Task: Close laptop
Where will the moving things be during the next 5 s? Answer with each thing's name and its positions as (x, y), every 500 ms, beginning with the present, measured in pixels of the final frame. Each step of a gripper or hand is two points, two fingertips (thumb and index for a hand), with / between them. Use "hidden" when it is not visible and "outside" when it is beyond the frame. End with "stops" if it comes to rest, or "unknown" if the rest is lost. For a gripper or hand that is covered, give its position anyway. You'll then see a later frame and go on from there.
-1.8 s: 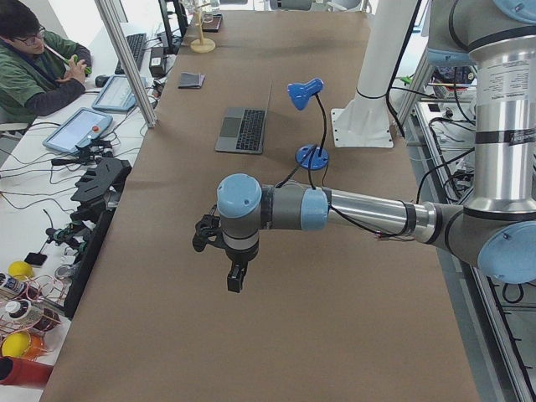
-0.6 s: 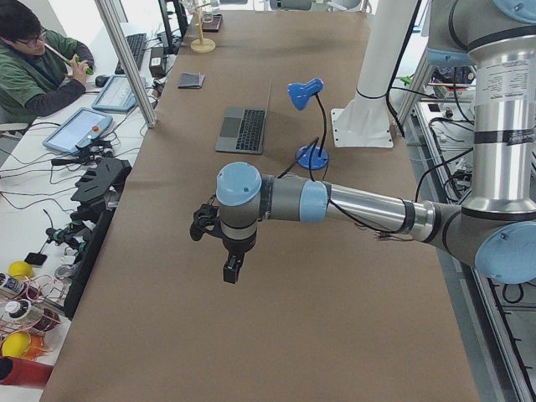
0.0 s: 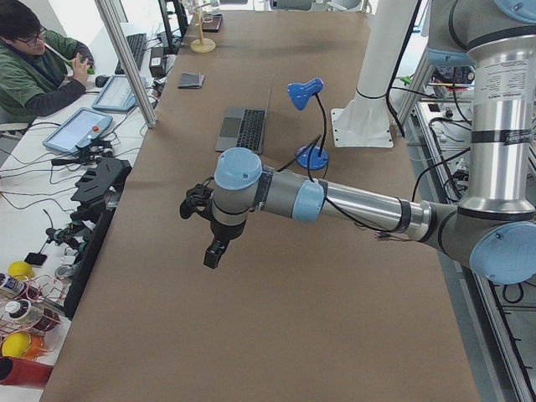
left gripper: (209, 267)/(211, 265) (205, 252)/(207, 250) (201, 236)/(204, 235) (213, 214)/(215, 213) (240, 187)/(242, 186) (259, 169)/(261, 168) (275, 151)/(277, 151) (280, 131)/(281, 130) (277, 125)/(278, 124) (270, 121)/(272, 120) (264, 118)/(266, 117)
right gripper: outside outside (266, 26)/(268, 26) (271, 34)/(273, 34) (280, 50)/(282, 50) (288, 67)/(290, 67) (295, 81)/(297, 81) (291, 84)/(293, 84) (283, 82)/(284, 82) (275, 82)/(277, 82) (268, 82)/(270, 83)
hand on the left: (72, 63)/(79, 54) (72, 63)/(80, 55) (73, 64)/(81, 56) (74, 65)/(83, 57) (75, 66)/(85, 59) (76, 67)/(86, 59) (77, 67)/(86, 60) (79, 69)/(88, 61) (80, 69)/(89, 64) (67, 60)/(75, 53) (54, 49)/(61, 41)

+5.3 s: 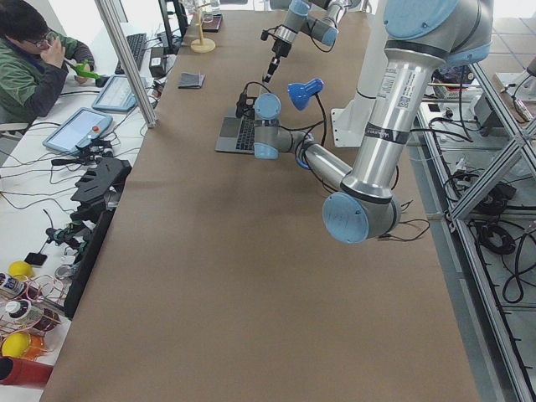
left gripper: (260, 116)/(262, 115) (247, 119)/(249, 118) (236, 125)/(238, 124) (230, 136)/(232, 135) (224, 146)/(225, 146) (225, 147)/(226, 146) (227, 146)/(229, 145) (228, 164)/(230, 163) (224, 219)/(226, 218) (220, 274)/(222, 272) (237, 308)/(238, 305)
right gripper: (264, 82)/(265, 83) (250, 85)/(252, 86) (240, 89)/(242, 90) (237, 96)/(238, 96) (233, 102)/(235, 103) (233, 102)/(234, 103) (238, 87)/(240, 87) (247, 64)/(249, 64) (260, 42)/(262, 42) (273, 19)/(275, 19) (279, 10)/(281, 10)
hand on the left: (47, 44)/(53, 35) (46, 44)/(52, 34) (43, 40)/(48, 29) (37, 25)/(37, 16) (30, 11)/(26, 3) (58, 44)/(63, 37) (69, 62)/(80, 60) (71, 69)/(83, 70) (71, 71)/(83, 70) stops

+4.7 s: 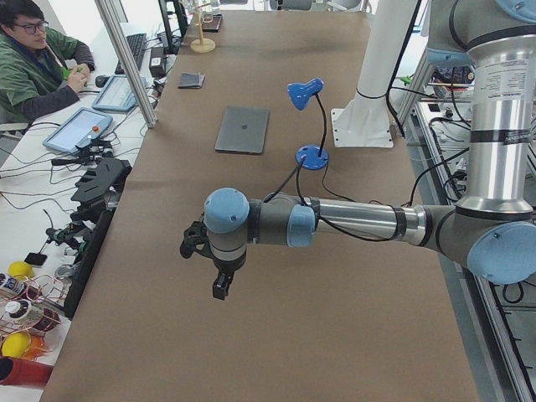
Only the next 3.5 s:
left gripper: (219, 299)/(220, 296) (252, 315)/(253, 312) (257, 313)/(258, 311) (258, 309)/(260, 307) (260, 311)/(261, 308) (261, 312)/(263, 310) stops

